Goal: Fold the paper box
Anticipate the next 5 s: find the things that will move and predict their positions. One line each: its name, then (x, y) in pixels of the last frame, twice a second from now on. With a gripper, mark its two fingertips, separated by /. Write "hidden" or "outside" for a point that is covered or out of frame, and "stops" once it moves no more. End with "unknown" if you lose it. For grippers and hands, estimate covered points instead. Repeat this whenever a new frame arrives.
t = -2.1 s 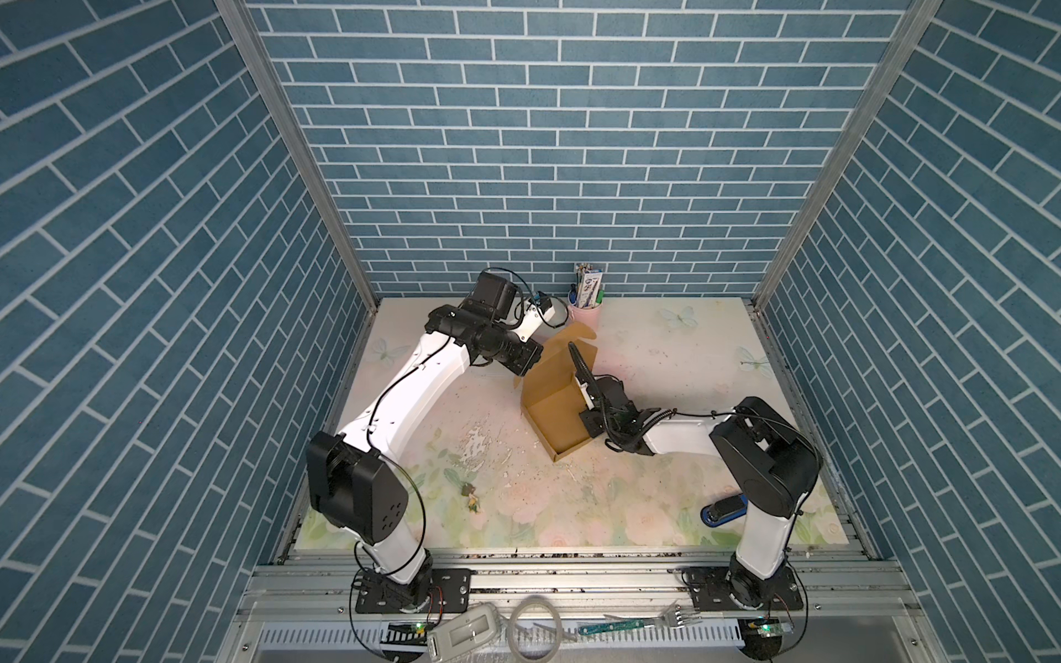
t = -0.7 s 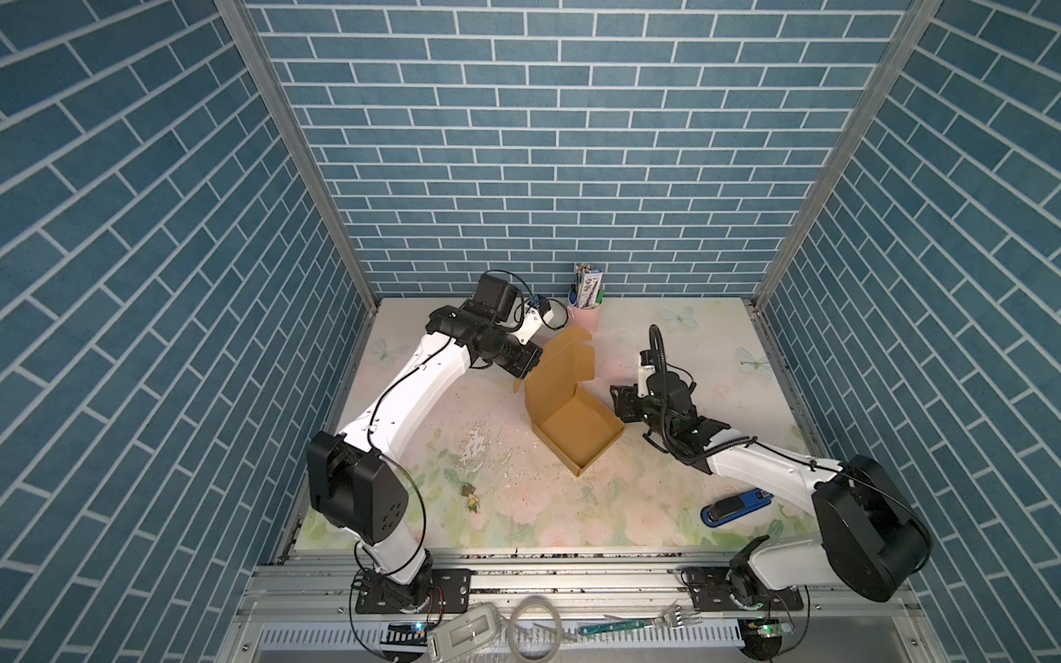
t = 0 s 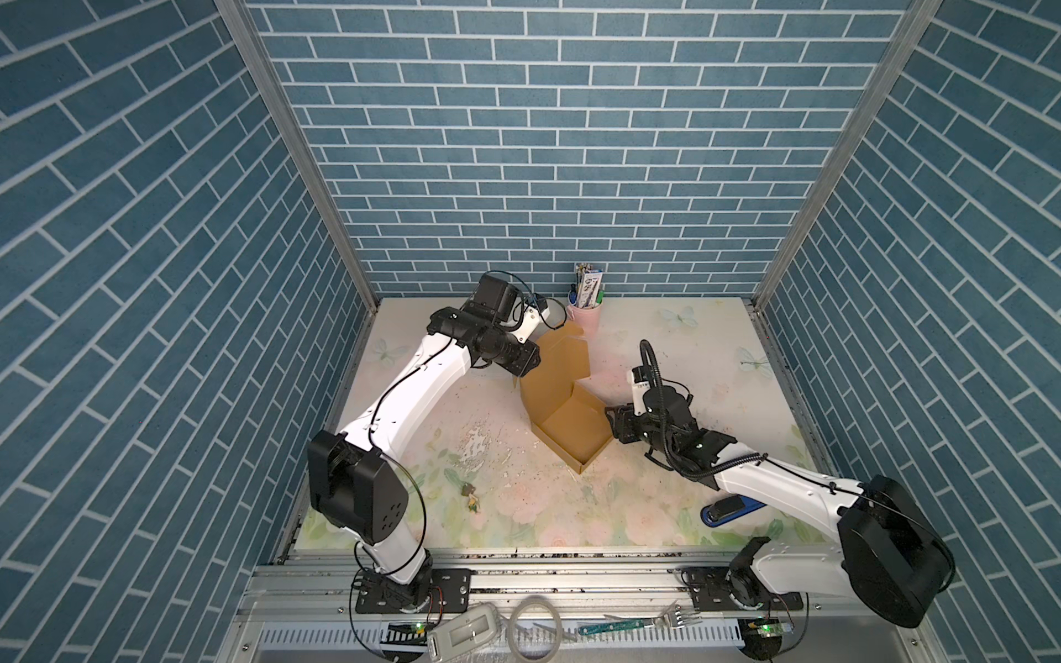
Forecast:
small toy figurine: (469, 496) (469, 496) (469, 496) (469, 496) hidden hidden hidden hidden hidden (487, 490) (530, 446)
robot's left gripper: (526, 355)/(538, 362) (510, 346)/(540, 363) (465, 324)/(505, 334) (416, 321)/(456, 314) stops
robot's right gripper: (606, 410)/(626, 408) (594, 409)/(613, 404) (542, 442)/(564, 426) (484, 495)/(500, 473) (463, 503)/(479, 482) (465, 509)/(478, 491) (466, 509)/(477, 493) (465, 503)/(470, 495) (475, 504)/(478, 498) (482, 494)/(485, 487) (532, 452)/(537, 446)

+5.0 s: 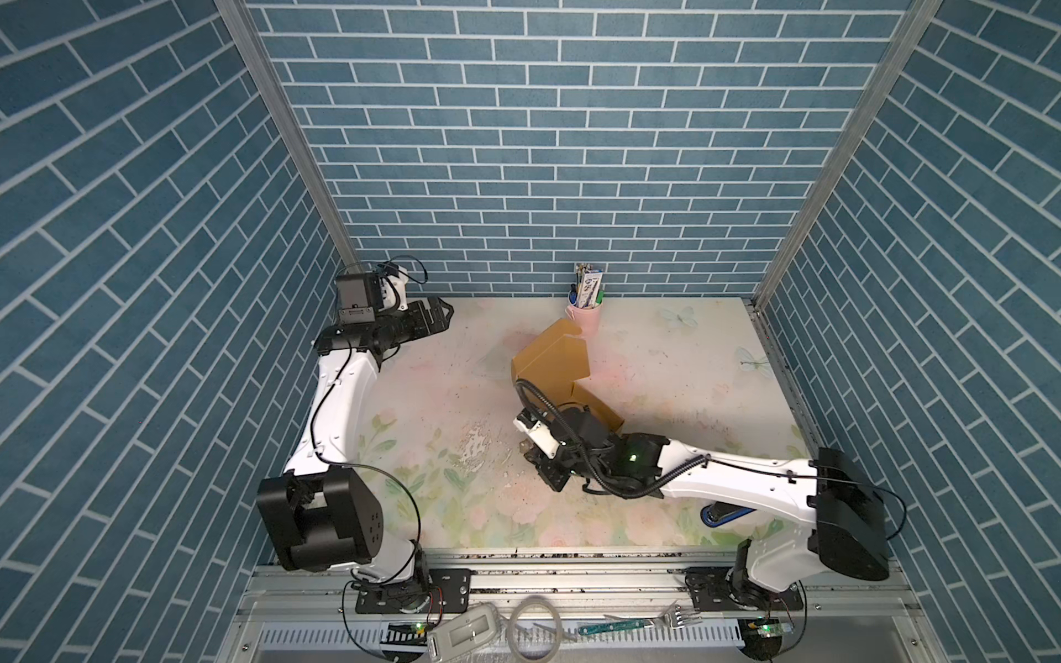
small toy figurine: (527, 448) (572, 424) (575, 426) hidden (575, 426) stops
robot's left gripper: (415, 320)/(451, 309) (418, 321)/(454, 310) (422, 321)/(458, 310) (423, 320)/(458, 310) (442, 326)/(482, 320) (443, 372)/(482, 362) (455, 396)/(492, 382) (458, 402)/(494, 387) (461, 403)/(496, 388) (466, 393)/(498, 381) (484, 375)/(513, 374)
robot's right gripper: (527, 456)/(531, 450) (570, 425)/(575, 422) (574, 429)/(579, 426) (565, 423)/(583, 413) (597, 377)/(618, 370) (592, 352)/(606, 341) (584, 351)/(595, 339) (571, 348)/(577, 340) (573, 344)/(573, 344) (585, 347)/(585, 347) (591, 351)/(591, 350)

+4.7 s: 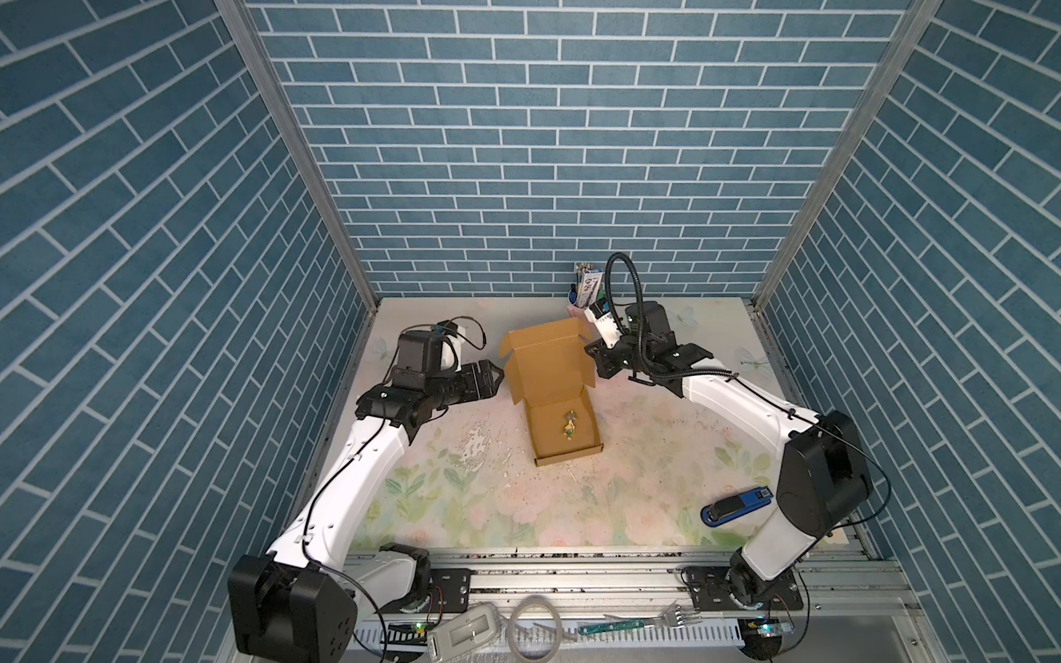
brown cardboard box: (555, 388) (559, 388) (559, 388) (559, 388) (561, 384) (559, 374) (560, 373) (550, 374) (535, 378) (534, 383) (532, 389)
small toy figurine: (569, 424) (570, 423) (570, 423) (571, 422) (572, 417) (566, 407) (562, 403) (550, 401) (532, 399) stops
robot's left gripper: (472, 380)/(503, 374) (488, 370)/(514, 370) (505, 353)/(524, 357) (511, 359)/(520, 361) (521, 358)/(522, 358) (518, 343)/(519, 343) (519, 343)/(520, 343) (511, 346)/(512, 346) (496, 350)/(497, 350) (494, 358)/(495, 358) (495, 365)/(497, 365)
robot's right gripper: (587, 349)/(587, 349) (592, 350)/(592, 350) (592, 351)/(592, 351) (591, 350)/(591, 350) (591, 349)/(591, 349) (587, 338)/(587, 338) (588, 335)/(588, 335) (580, 338)/(580, 338) (562, 340)/(562, 340) (562, 350)/(562, 350) (562, 359)/(562, 359)

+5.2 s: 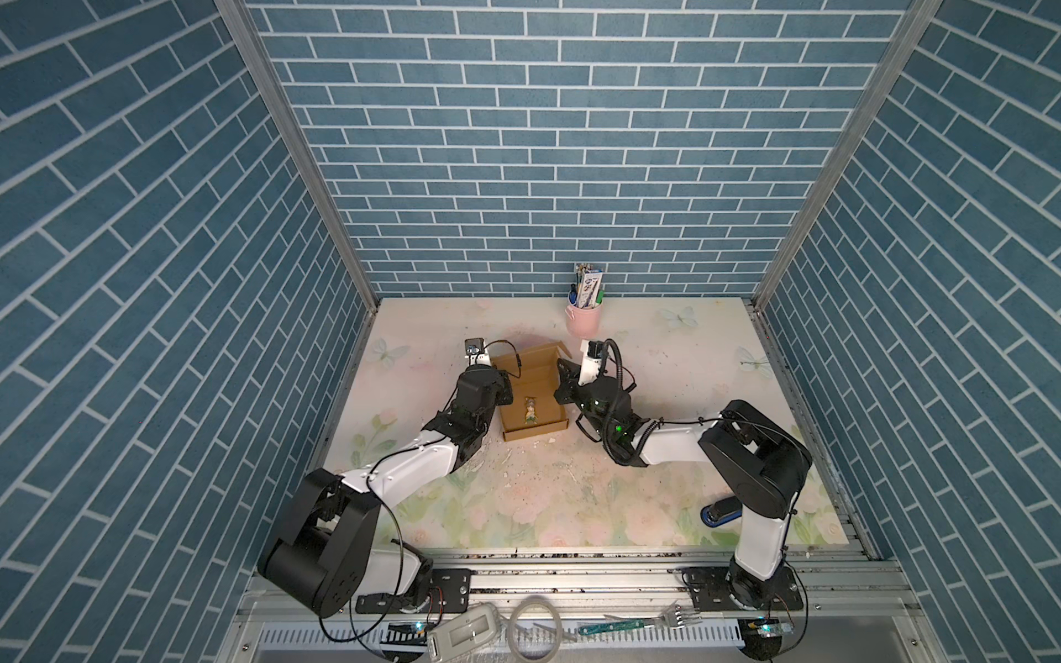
brown cardboard box: (530, 391) (535, 399) (537, 408) (536, 406) (535, 406) (538, 406) (543, 406) (548, 406) stops
small toy figurine: (529, 408) (532, 411) (534, 415) (534, 414) hidden hidden (549, 418) (552, 418) stops
robot's left gripper: (494, 368)/(496, 368) (500, 377)/(502, 377) (495, 397)/(504, 397) (475, 430)/(500, 425) (457, 423)/(488, 416) (464, 411)/(497, 404) (473, 413)/(506, 408) (476, 409)/(509, 403) (480, 400)/(513, 395) stops
robot's right gripper: (560, 360)/(560, 360) (566, 371)/(566, 371) (566, 381)/(566, 381) (565, 389)/(565, 389) (566, 398)/(566, 398) (563, 404)/(563, 404) (560, 416)/(574, 409) (565, 423)/(580, 415) (568, 425)/(583, 416) (572, 413)/(588, 404) (578, 421)/(594, 410)

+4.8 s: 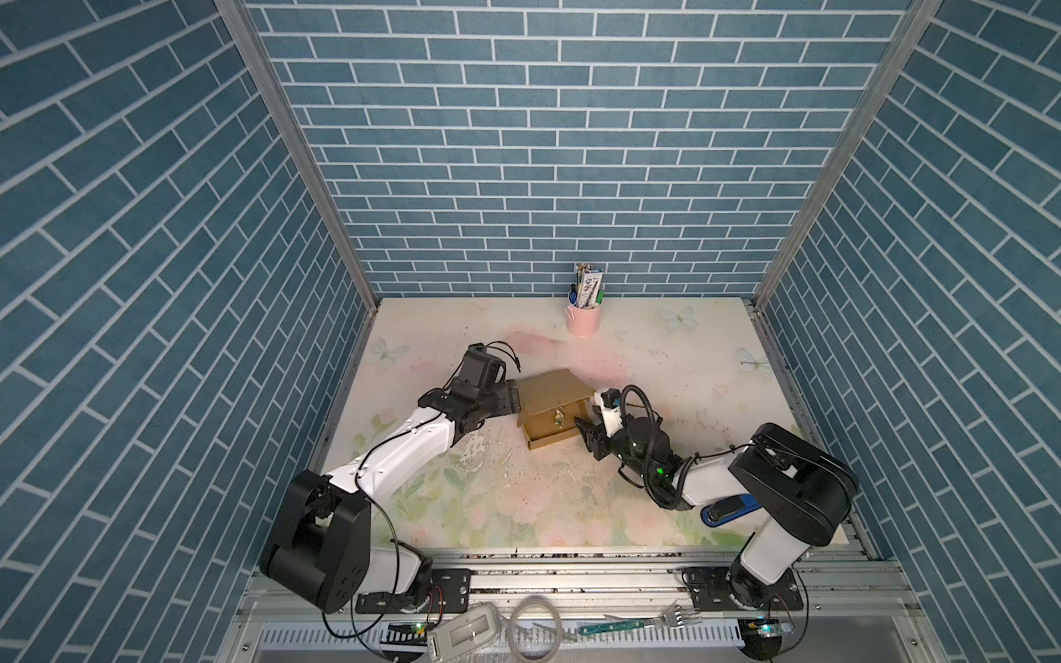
brown cardboard box: (555, 408) (555, 408) (555, 408) (555, 408) (555, 409) (555, 411) (552, 411) (545, 398) (539, 389) stops
robot's left gripper: (483, 398)/(515, 393) (484, 396)/(516, 390) (483, 394)/(515, 388) (490, 401)/(522, 395) (496, 414)/(526, 408) (499, 414)/(529, 409) (510, 401)/(539, 395) (507, 381)/(534, 375) (489, 381)/(521, 373) (492, 412)/(521, 402) (503, 412)/(529, 403)
robot's right gripper: (576, 419)/(592, 409) (581, 417)/(598, 406) (597, 407)/(614, 396) (581, 385)/(597, 380) (583, 408)/(598, 405) (578, 410)/(591, 408) (569, 409)/(581, 408) (560, 391)/(571, 392) (563, 385)/(580, 386) (567, 398)/(583, 398) (562, 403)/(574, 403)

